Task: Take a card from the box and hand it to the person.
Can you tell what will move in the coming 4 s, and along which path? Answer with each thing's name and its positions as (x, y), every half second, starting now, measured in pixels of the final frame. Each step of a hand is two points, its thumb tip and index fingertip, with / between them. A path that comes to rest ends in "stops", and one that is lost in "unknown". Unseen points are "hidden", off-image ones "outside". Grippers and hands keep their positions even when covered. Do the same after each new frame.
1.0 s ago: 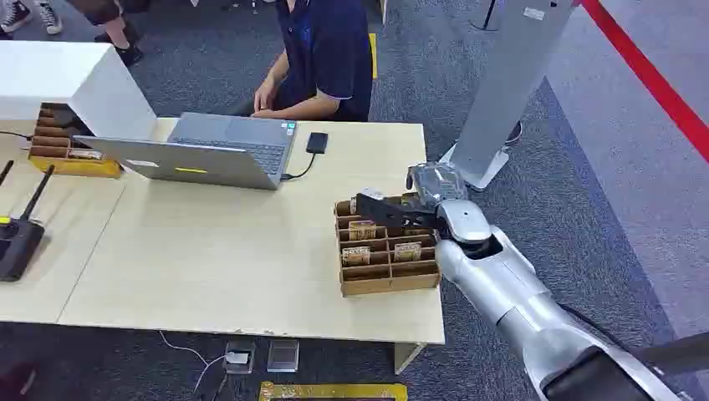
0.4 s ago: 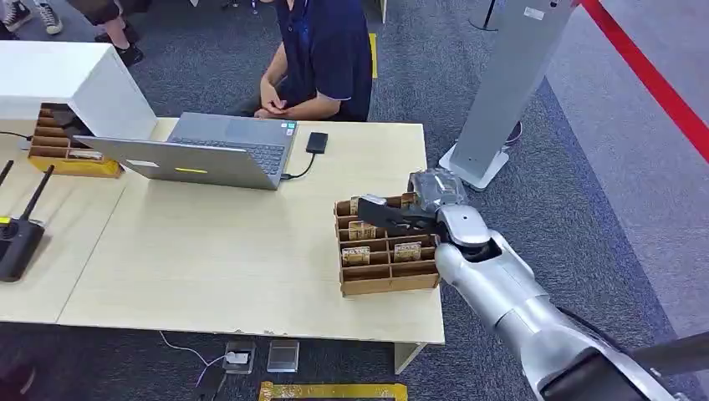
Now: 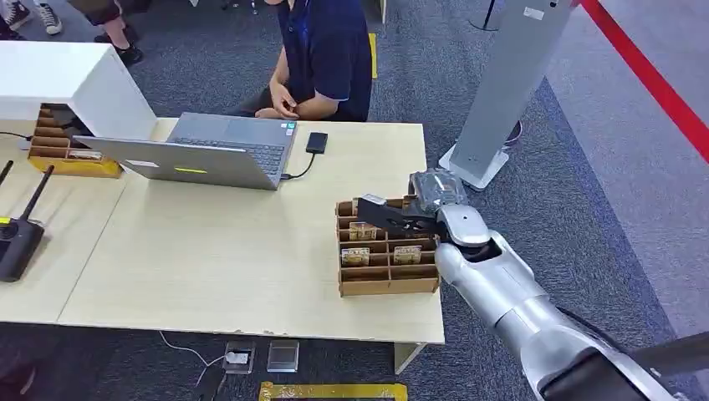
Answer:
tan printed card: (414, 205) (411, 204) (408, 200) (409, 198) (419, 151) (421, 93) (414, 80) (392, 108) (361, 123)
five-fingered robot hand: (419, 208)/(412, 195) (415, 207)/(409, 195) (412, 203)/(405, 192) (412, 200)/(405, 189) (424, 154)/(417, 142) (426, 96)/(423, 82) (416, 83)/(419, 70) (399, 117)/(400, 88) (384, 148)/(393, 78)
human hand on the left: (296, 106)/(292, 115) (295, 91)/(299, 97) (277, 104)/(277, 114) (280, 106)/(278, 116) (273, 110)/(268, 117) (282, 116)/(272, 121) (279, 115)/(268, 119) (248, 108)/(241, 113) (256, 117)/(250, 128)
human hand on the right: (261, 111)/(256, 116) (265, 104)/(258, 114) (276, 102)/(270, 112) (279, 95)/(276, 106) (271, 105)/(266, 114) (314, 75)/(306, 82) (402, 81)/(406, 86) (388, 105)/(386, 114) (363, 120)/(348, 125)

